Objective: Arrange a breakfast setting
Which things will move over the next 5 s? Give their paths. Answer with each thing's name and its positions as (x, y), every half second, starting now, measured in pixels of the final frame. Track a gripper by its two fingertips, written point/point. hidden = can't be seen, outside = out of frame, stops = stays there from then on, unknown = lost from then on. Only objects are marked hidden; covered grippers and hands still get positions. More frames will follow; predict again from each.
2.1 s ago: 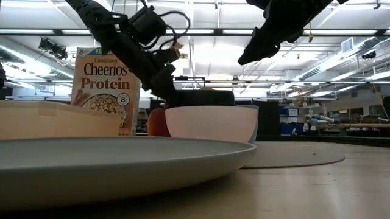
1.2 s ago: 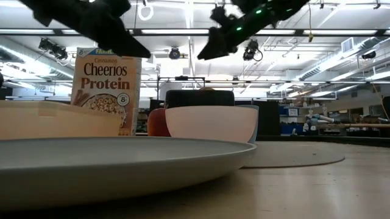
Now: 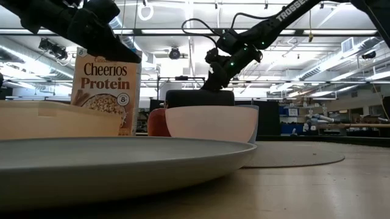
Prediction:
bagel half: hidden hidden (199, 52) (179, 23) (140, 54) (83, 117) (79, 130) (75, 144) (73, 149) stops
robot's left gripper: (141, 60)/(139, 58) (141, 60)/(139, 58) (142, 60)/(140, 58) (137, 50)/(135, 47) (137, 25)/(136, 20) (137, 24)/(135, 19) (136, 25)/(135, 21) (136, 26)/(134, 22) (136, 27)/(134, 22) (132, 26)/(129, 20) (130, 21)/(127, 12)
robot's right gripper: (200, 90)/(201, 91) (199, 88)/(200, 88) (198, 37)/(199, 37) outside (144, 29)/(145, 32) (105, 90)/(107, 95) (102, 85)/(111, 99) (165, 20)/(168, 32) (248, 13)/(246, 22) outside outside

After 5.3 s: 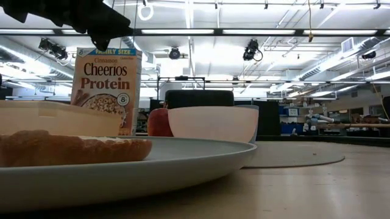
robot's left gripper: (134, 31)/(131, 23) (139, 25)/(136, 16) (139, 24)/(136, 15) (139, 24)/(136, 15) (139, 23)/(136, 14) (139, 23)/(136, 14) (139, 23)/(136, 14) (139, 23)/(136, 14) (139, 24)/(136, 16) stops

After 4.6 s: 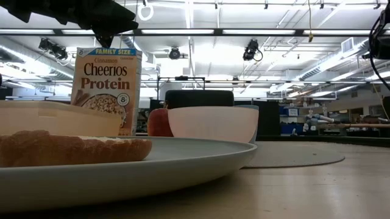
metal spoon: hidden hidden (334, 64) (339, 89) (344, 113) (347, 111) (347, 131) (330, 138) (318, 143) (314, 144) (310, 145)
robot's left gripper: (139, 25)/(136, 17) (140, 29)/(139, 22) (139, 39)/(139, 33) (138, 43)/(137, 37) (148, 47)/(147, 39) (140, 49)/(136, 39) (130, 42)/(124, 31) stops
robot's right gripper: outside outside (327, 11)/(327, 12) (304, 67)/(304, 67) (291, 82)/(292, 83) (310, 74)/(310, 75) (306, 106)/(307, 106) (286, 128)/(287, 128) (275, 129)/(281, 132) (288, 114)/(296, 116) (296, 138)/(304, 138)

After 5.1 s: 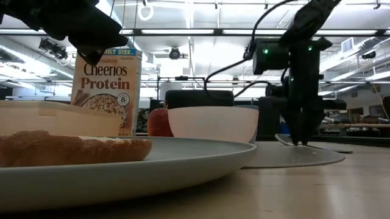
metal spoon: (310, 145) (300, 145) (291, 145) (288, 145) stops
Cheerios Protein cereal box: (106, 92) (106, 92) (106, 92) (106, 92) (106, 92) (106, 92) (106, 92) (106, 81) (107, 63) (108, 44) (112, 14)
robot's left gripper: (129, 42)/(123, 30) (129, 41)/(123, 30) (129, 35)/(123, 23) outside (125, 1)/outside (121, 20)/(123, 20) (126, 43)/(127, 44) (121, 59)/(121, 59) (116, 68)/(116, 68) (115, 23)/(115, 23) outside
robot's right gripper: (295, 142)/(304, 142) (300, 144)/(301, 144) (282, 140)/(283, 140) (276, 140)/(282, 142) (260, 95)/(267, 98) (230, 54)/(234, 58) (226, 27)/(226, 37) (230, 48)/(230, 60) (233, 44)/(231, 57) (214, 54)/(217, 62) (191, 29)/(201, 48)

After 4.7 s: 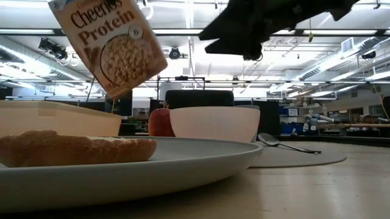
Cheerios Protein cereal box: (108, 37) (115, 1) (123, 0) (141, 0) (156, 0) (158, 0) (171, 3) (203, 10) (238, 16) (263, 23) (275, 32)
robot's left gripper: (115, 3)/(115, 3) outside outside outside outside outside outside outside (120, 22)/(112, 12) (144, 34)/(137, 21) (147, 20)/(141, 5)
robot's right gripper: (202, 39)/(208, 51) (187, 14)/(198, 35) outside outside outside outside outside outside/(243, 2) outside/(270, 12) outside/(298, 8) outside/(308, 4)

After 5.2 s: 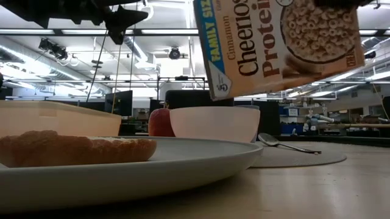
Cheerios Protein cereal box: (278, 37) (263, 43) (259, 35) (254, 31) (254, 40) (261, 37) (262, 37) (264, 36) (272, 33) (287, 34) (296, 23)
robot's left gripper: (148, 15)/outside (146, 27)/(141, 9) (145, 27)/(141, 9) (146, 25)/(141, 7) (146, 25)/(141, 7) (146, 24)/(141, 7) (146, 24)/(141, 7) (148, 19)/(142, 1) (149, 7)/outside outside outside
robot's right gripper: (317, 1)/(304, 12) (302, 0)/(287, 8) outside outside outside outside outside outside outside/(292, 3) (320, 5)/(309, 18) outside/(325, 14)

